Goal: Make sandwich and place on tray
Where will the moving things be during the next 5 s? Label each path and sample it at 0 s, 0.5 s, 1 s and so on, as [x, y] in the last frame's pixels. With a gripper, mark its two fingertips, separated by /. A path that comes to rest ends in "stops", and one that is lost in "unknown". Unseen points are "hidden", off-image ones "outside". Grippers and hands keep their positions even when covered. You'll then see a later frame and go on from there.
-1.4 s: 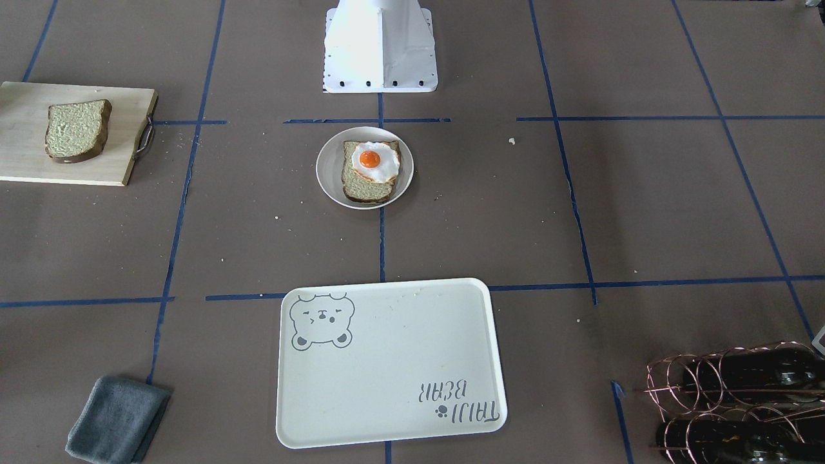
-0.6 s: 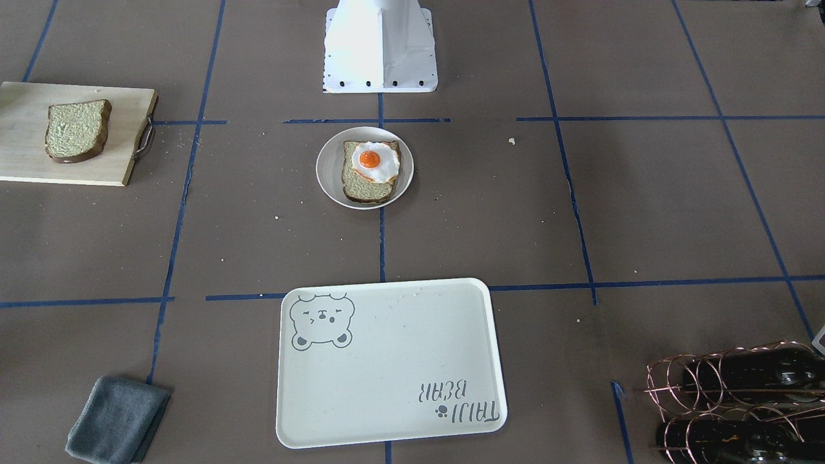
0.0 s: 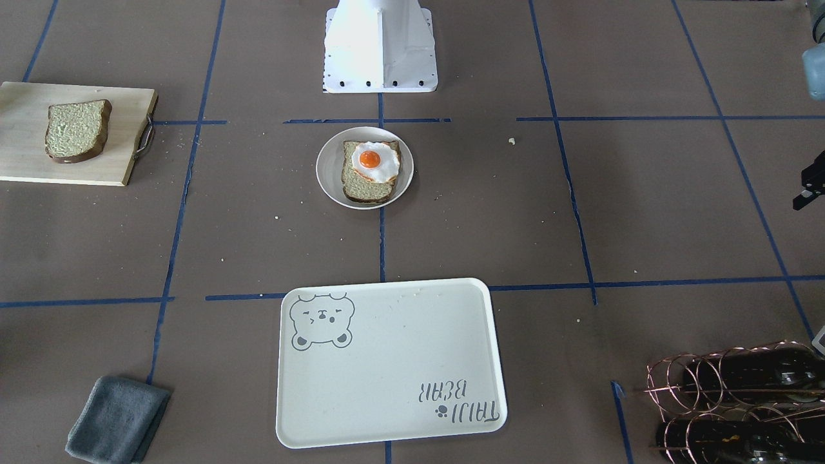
robot's left gripper: outside/[796, 207] [775, 244]/[722, 218] [698, 239]/[650, 219] [612, 222]/[567, 209] [572, 213]/[528, 202] stops
robot's right gripper: outside outside outside [0, 150]/outside [55, 144]/[16, 147] [70, 135]/[32, 138] [68, 127]/[35, 129] [65, 129]/[47, 130] [64, 129]/[47, 130] [62, 129]/[47, 130] [60, 130]/[54, 130]

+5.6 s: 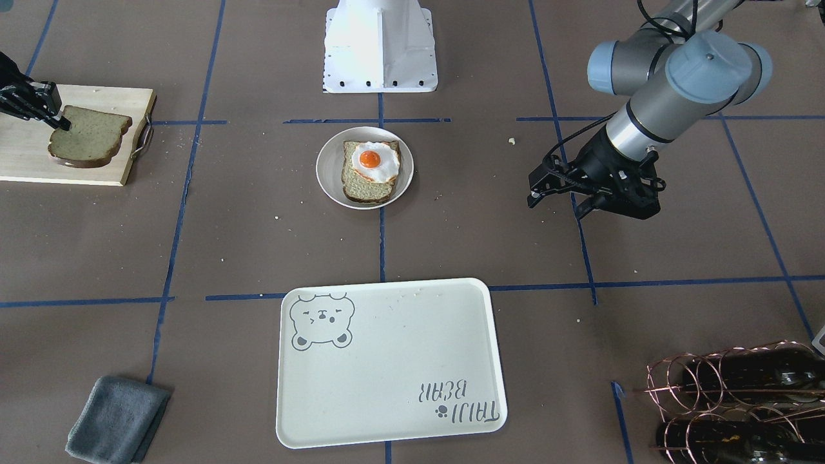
plain bread slice: [89, 135] [176, 152] [263, 169] [317, 170] [359, 164] [371, 162] stops
robot's left gripper: [574, 216]/[530, 205] [570, 216]/[526, 206] [570, 217]/[526, 206] [571, 217]/[527, 207] [572, 217]/[529, 207] [573, 217]/[529, 207] [564, 216]/[521, 207] [518, 202]/[475, 194] [466, 181]/[431, 177] [431, 165]/[409, 163] [422, 164]/[402, 162]
robot's right gripper: [69, 129]/[65, 130] [110, 146]/[107, 147] [223, 166]/[220, 167] [321, 161]/[318, 162] [348, 159]/[345, 159] [351, 155]/[348, 156] [354, 157]/[338, 160] [327, 178]/[285, 182] [262, 190]/[214, 194] [202, 197]/[150, 202] [165, 195]/[113, 202]

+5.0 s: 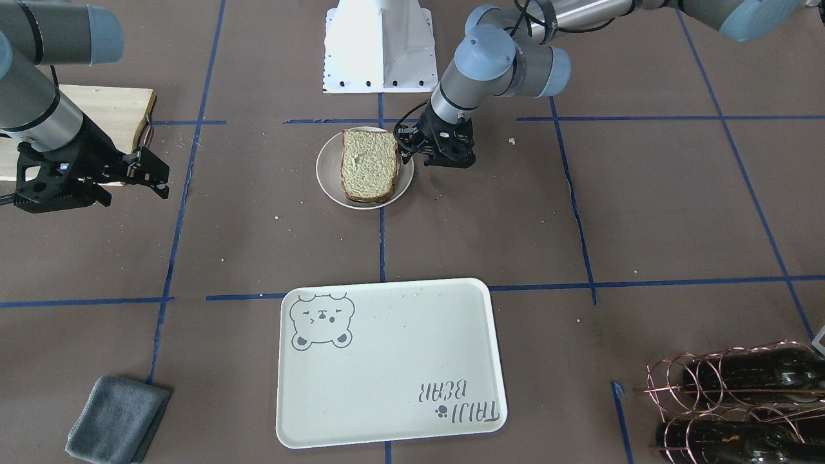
plain bread slice: [370, 162] [370, 162] [369, 163] [366, 164] [358, 163] [358, 188] [369, 248] [379, 295] [387, 336] [391, 353] [393, 357]
round white plate: [365, 168] [365, 168] [365, 168] [364, 167] [354, 167] [353, 190] [363, 247] [372, 293] [379, 336] [384, 351] [385, 354]
bread slice with egg topping: [370, 171] [370, 171] [370, 171] [369, 171] [360, 171] [358, 194] [365, 251] [373, 295] [381, 334] [384, 349] [385, 352]
robot's left gripper: [422, 164]/[402, 162] [419, 166]/[402, 164] [414, 167]/[398, 166] [410, 168]/[399, 167] [401, 165]/[399, 165] [398, 168]/[397, 168] [412, 220]/[411, 220] [423, 272]/[422, 273] [419, 300]/[418, 301] [420, 310]/[417, 313] [443, 289]/[420, 302]
robot's right gripper: [165, 195]/[113, 202] [143, 194]/[90, 202] [137, 193]/[84, 200] [132, 193]/[79, 199] [112, 195]/[57, 202] [54, 196]/outside outside outside stops

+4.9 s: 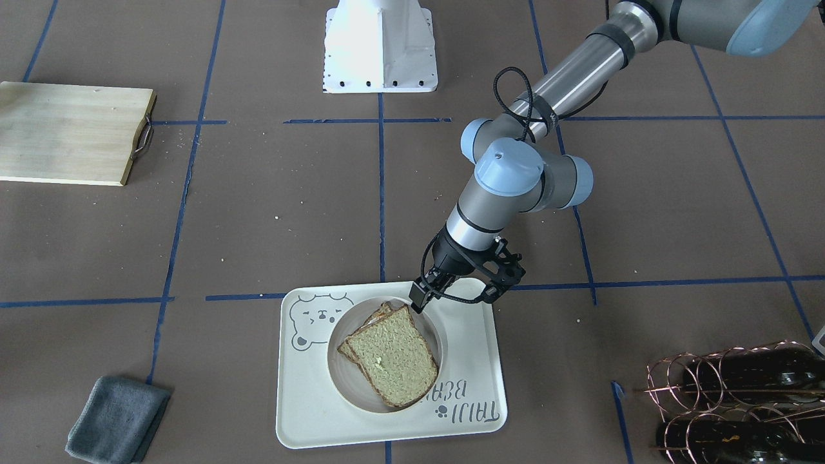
robot's left gripper: [432, 299]/[415, 311] [478, 264]/[443, 274] [549, 237]/[506, 238] [659, 225]/[607, 223] [784, 216]/[726, 209] outside/[784, 210] outside outside stops

